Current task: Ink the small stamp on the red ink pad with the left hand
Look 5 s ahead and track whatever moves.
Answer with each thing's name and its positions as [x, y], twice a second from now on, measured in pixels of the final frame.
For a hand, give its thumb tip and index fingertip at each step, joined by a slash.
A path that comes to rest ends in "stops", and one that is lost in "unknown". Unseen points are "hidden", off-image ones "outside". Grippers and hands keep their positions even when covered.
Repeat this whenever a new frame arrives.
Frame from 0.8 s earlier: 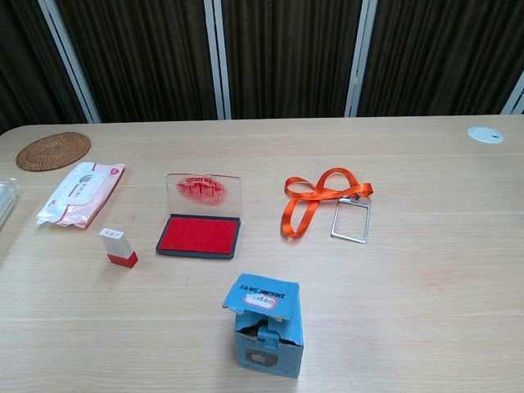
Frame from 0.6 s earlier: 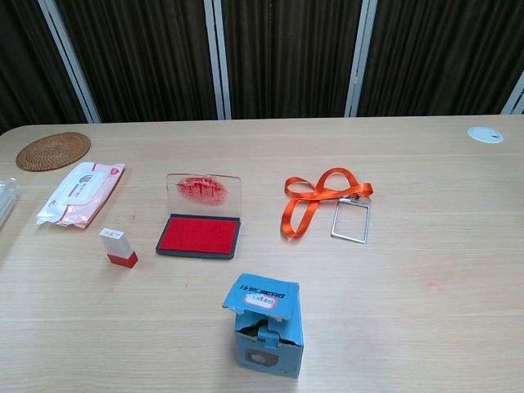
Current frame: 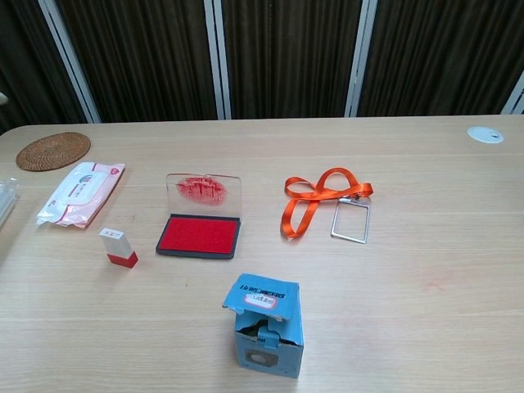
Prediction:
small white stamp with red base: [119, 248] [119, 248] [119, 248] [119, 248] [118, 249] [118, 243] [146, 220] [188, 205] [191, 215] [193, 224] [192, 221]
left robot hand: outside [79, 226]/[109, 185] [101, 242]/[128, 210] [108, 243]/[129, 223] [112, 245]/[126, 233] [114, 241]/[124, 230] [142, 216]/[151, 205] [187, 200]/[195, 186] [190, 212]/[198, 197] [193, 221]/[201, 207] [192, 219]/[200, 204]

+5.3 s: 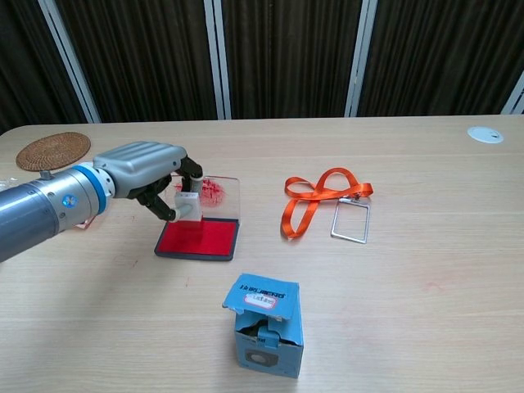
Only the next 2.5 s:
small white stamp with red base: [189, 211] [145, 208] [124, 218] [126, 225] [131, 231] [132, 233]
left robot hand: [188, 209]/[196, 194] [144, 204]/[151, 191] [123, 214]/[129, 201] [123, 224]/[131, 209] [122, 235]/[133, 215] [107, 223]/[130, 176]

